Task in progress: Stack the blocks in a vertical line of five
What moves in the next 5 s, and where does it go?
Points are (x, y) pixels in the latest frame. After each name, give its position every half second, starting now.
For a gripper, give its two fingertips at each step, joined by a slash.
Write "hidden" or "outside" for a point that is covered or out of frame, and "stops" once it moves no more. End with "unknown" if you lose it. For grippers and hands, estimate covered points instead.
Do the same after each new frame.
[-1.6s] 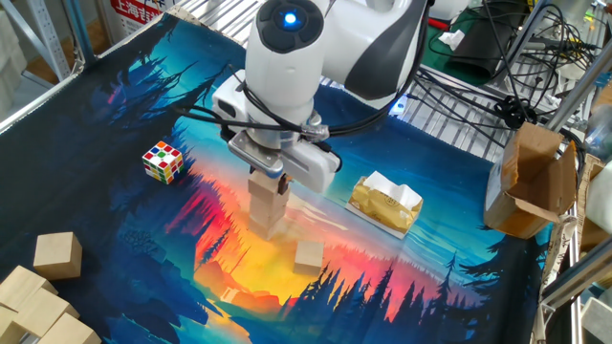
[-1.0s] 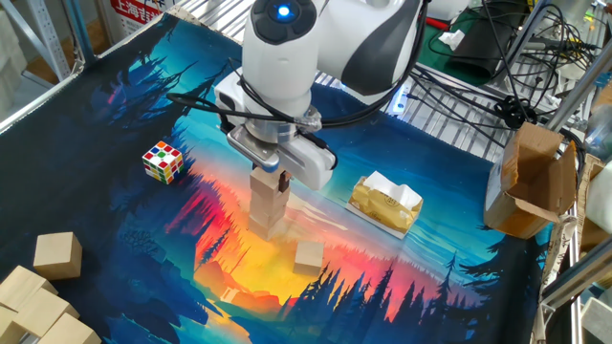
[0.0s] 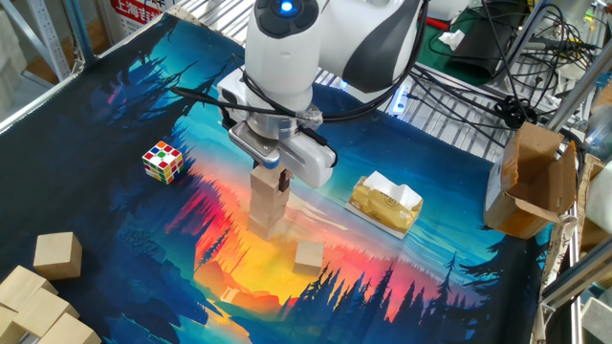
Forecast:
gripper: (261, 171)/(281, 186) (260, 171)/(280, 186) (260, 171)/(280, 186) (260, 171)/(280, 187) (260, 171)/(280, 187) (260, 171)/(280, 187) (260, 171)/(280, 187) (250, 166)/(285, 195) (246, 176)/(281, 207) (251, 185)/(283, 219) (260, 197)/(289, 234)

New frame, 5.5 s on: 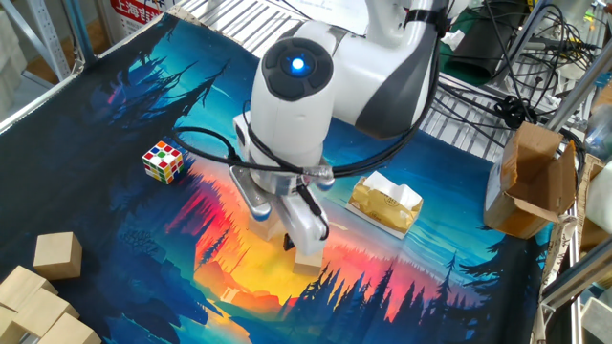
gripper: (263, 204)/(287, 244) (265, 208)/(286, 250) (270, 215)/(282, 260) (273, 220)/(280, 266) (273, 222)/(279, 268) (270, 222)/(280, 268) (272, 222)/(280, 267) (281, 220)/(287, 266) (303, 212)/(308, 257) (310, 211)/(314, 254) (312, 213)/(315, 256)

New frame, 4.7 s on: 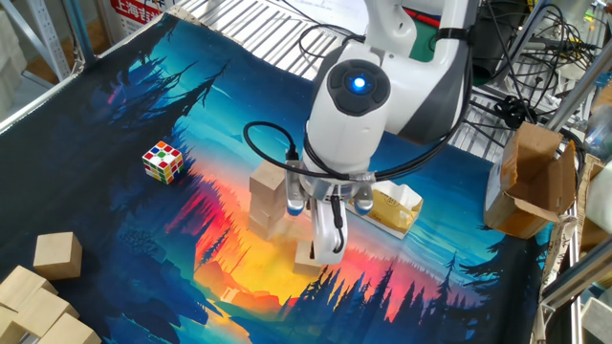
gripper: (310, 212)/(314, 254) (312, 214)/(316, 256) (315, 217)/(317, 258) (313, 221)/(316, 262) (311, 229)/(313, 269) (309, 231)/(311, 270) (308, 235)/(309, 274) (307, 237)/(308, 276) (307, 241)/(307, 280) stops

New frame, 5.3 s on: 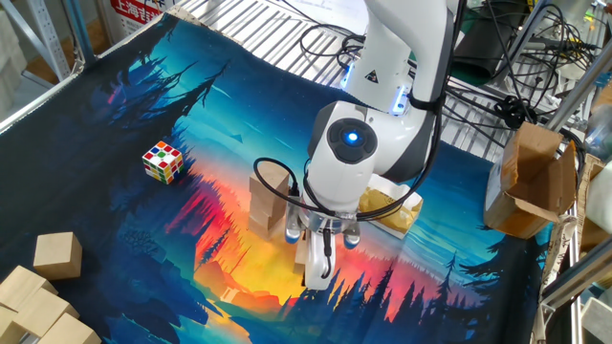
wooden block: (309, 258) (309, 259) (310, 260) (311, 255) (314, 242) (317, 228) (318, 213) (320, 200) (317, 190) (311, 184) (305, 180)
gripper: (306, 245)/(306, 283) (306, 245)/(306, 283) (306, 245)/(306, 283) (306, 252)/(306, 273) (309, 238)/(313, 259) (312, 221)/(321, 242) (312, 206)/(325, 226) (313, 190)/(328, 210) (308, 181)/(326, 200) (302, 174)/(321, 193) (297, 171)/(317, 190)

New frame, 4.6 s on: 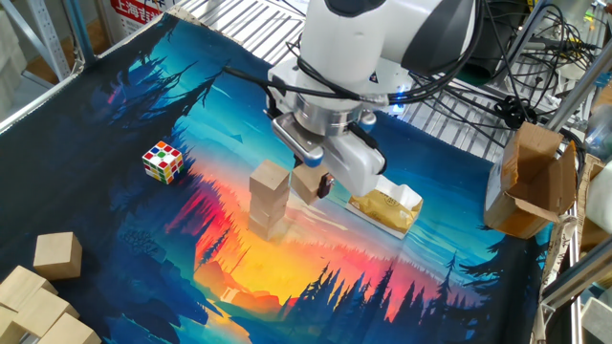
wooden block: (310, 183) (304, 179) (298, 176) (291, 173) (286, 172) (281, 170) (277, 167) (273, 165) stops
gripper: (301, 174)/(319, 192) (294, 169)/(314, 187) (286, 167)/(307, 184) (279, 166)/(302, 182) (274, 166)/(297, 181) (264, 163)/(287, 177) (261, 160)/(285, 173) (261, 159)/(285, 173) stops

